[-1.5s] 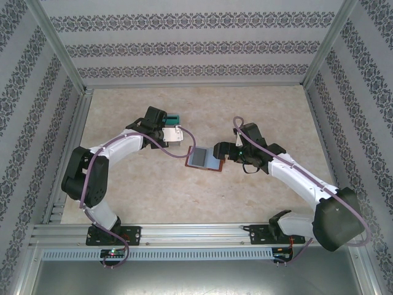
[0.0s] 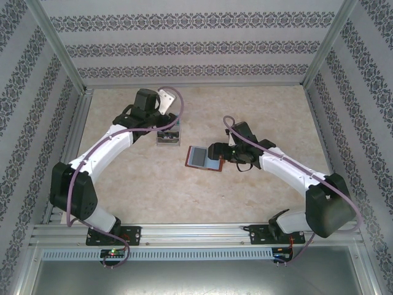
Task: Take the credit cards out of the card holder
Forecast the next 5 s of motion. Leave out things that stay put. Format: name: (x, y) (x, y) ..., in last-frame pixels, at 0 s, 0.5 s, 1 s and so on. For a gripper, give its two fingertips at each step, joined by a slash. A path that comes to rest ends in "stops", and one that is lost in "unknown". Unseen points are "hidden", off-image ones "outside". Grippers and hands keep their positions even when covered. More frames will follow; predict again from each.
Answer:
robot's left gripper: (143, 108)/(157, 113) (155, 146)/(166, 141) (175, 153)/(184, 148) (178, 155)/(187, 150) (183, 153)/(191, 148) (195, 150)/(203, 145) (202, 148)/(210, 143) (192, 148)/(197, 144) (189, 151)/(195, 147) (193, 153)/(198, 150) (197, 153)/(199, 151)
robot's right gripper: (211, 152)/(230, 154) (208, 154)/(223, 156) (216, 165)/(225, 166) (218, 165)/(225, 166) (218, 165)/(225, 166) (219, 165)/(225, 166) (227, 160)/(234, 162) (218, 154)/(222, 155) (219, 161)/(220, 162) stops

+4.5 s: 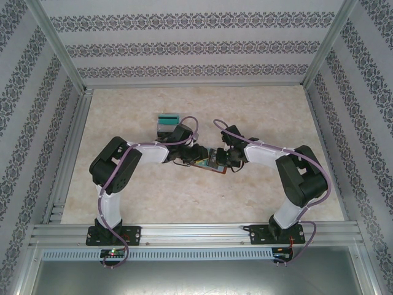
black credit card: (214, 159) (214, 159) (214, 159) (212, 158) (208, 156) (198, 149) (188, 141) (176, 135) (172, 133) hidden hidden
robot's left gripper: (193, 153)/(198, 150) (197, 153)/(199, 151) (199, 151)/(199, 151) (196, 151)/(196, 151) (192, 149)/(192, 149) (182, 143)/(182, 143) (171, 138)/(171, 137) (154, 131)/(155, 131) (148, 132)/(148, 132) stops
robot's right gripper: (218, 161)/(220, 161) (218, 161)/(220, 161) (219, 161)/(220, 161) (218, 160)/(219, 161) (218, 161)/(219, 161) (218, 161)/(219, 161) (216, 157)/(223, 159) (213, 145)/(232, 150) (216, 144)/(234, 149) stops

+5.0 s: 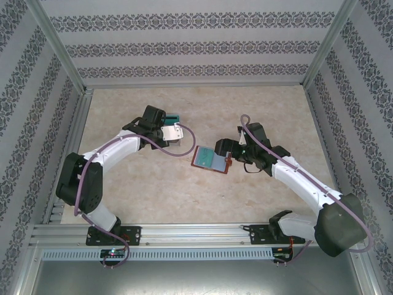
brown leather card holder: (211, 160) (211, 160) (211, 160) (211, 160) (211, 160) (211, 160) (211, 160) (211, 160) (211, 160) (211, 160) (201, 156)
teal credit card: (207, 157) (207, 157) (207, 157) (207, 157) (207, 157) (207, 157) (207, 157) (207, 157) (207, 157) (207, 157) (196, 155)
robot's left gripper: (150, 132)/(150, 132) (150, 132)/(150, 132) (150, 129)/(150, 129) (149, 126)/(150, 127) (148, 126)/(148, 126) (148, 124)/(149, 126) (144, 121)/(147, 128) (142, 113)/(149, 122) (114, 106)/(139, 107) (110, 143)/(129, 130) (121, 157)/(137, 142)
robot's right gripper: (217, 146)/(236, 151) (217, 147)/(236, 152) (217, 148)/(235, 153) (217, 149)/(236, 154) (217, 149)/(235, 154) (217, 150)/(235, 155) (216, 150)/(234, 155) (216, 149)/(234, 155) (215, 149)/(234, 154) (214, 156)/(230, 160) (205, 151)/(217, 153)

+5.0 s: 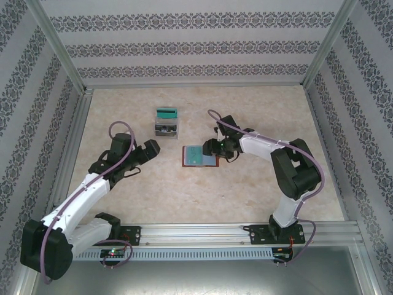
teal credit card: (196, 155) (196, 155) (196, 155) (196, 155) (196, 155) (196, 155) (197, 155) (198, 155) (200, 154) (208, 152) (213, 145)
robot's left gripper: (121, 157)/(138, 142) (158, 156)/(161, 154) (172, 151)/(172, 151) (174, 152)/(174, 152) (174, 152)/(174, 152) (174, 152)/(174, 152) (174, 152)/(174, 152) (174, 153)/(174, 153) (174, 153)/(174, 153) (174, 153)/(174, 153) (171, 152)/(175, 150)
robot's right gripper: (205, 151)/(217, 153) (206, 144)/(215, 145) (199, 151)/(203, 152) (199, 154)/(203, 156) (198, 154)/(201, 155) (199, 155)/(201, 155) (202, 154)/(203, 155) (201, 152)/(206, 154) (202, 152)/(203, 153) (212, 151)/(212, 151) (218, 142)/(219, 142)

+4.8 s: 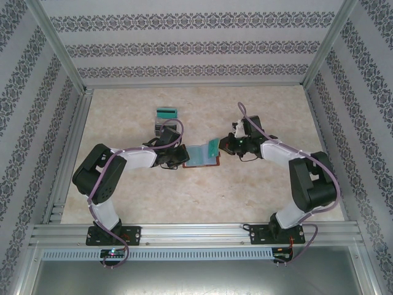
teal credit card: (213, 147) (212, 141) (206, 130) (204, 127) (203, 128) (185, 121) hidden hidden hidden hidden hidden
robot's left gripper: (174, 153)/(174, 153) (172, 137)/(178, 131) (185, 124)/(189, 119) (186, 123)/(188, 120) (187, 120)/(187, 120) (165, 120)/(165, 120) (150, 115)/(150, 115) (151, 116)/(151, 116) (148, 113)/(148, 113) (150, 111)/(150, 111) (151, 114)/(151, 114)
robot's right gripper: (218, 146)/(218, 146) (217, 138)/(217, 139) (213, 127)/(213, 127) (211, 125)/(211, 126) (209, 126)/(212, 131) (211, 126)/(219, 135) (213, 129)/(226, 133) (221, 133)/(237, 130) stops

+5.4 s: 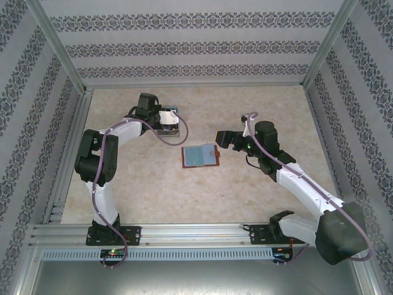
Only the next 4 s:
robot's left gripper: (149, 112)/(150, 116) (146, 101)/(151, 110) (133, 86)/(147, 97) (138, 96)/(152, 112) (143, 102)/(155, 118) (138, 89)/(153, 104) (138, 92)/(153, 106) (119, 77)/(143, 79) (130, 124)/(147, 114)
robot's right gripper: (217, 132)/(233, 132) (216, 131)/(232, 131) (214, 130)/(229, 132) (214, 131)/(229, 134) (215, 132)/(230, 135) (215, 133)/(230, 136) (215, 133)/(230, 136) (218, 126)/(233, 132) (212, 137)/(224, 142)

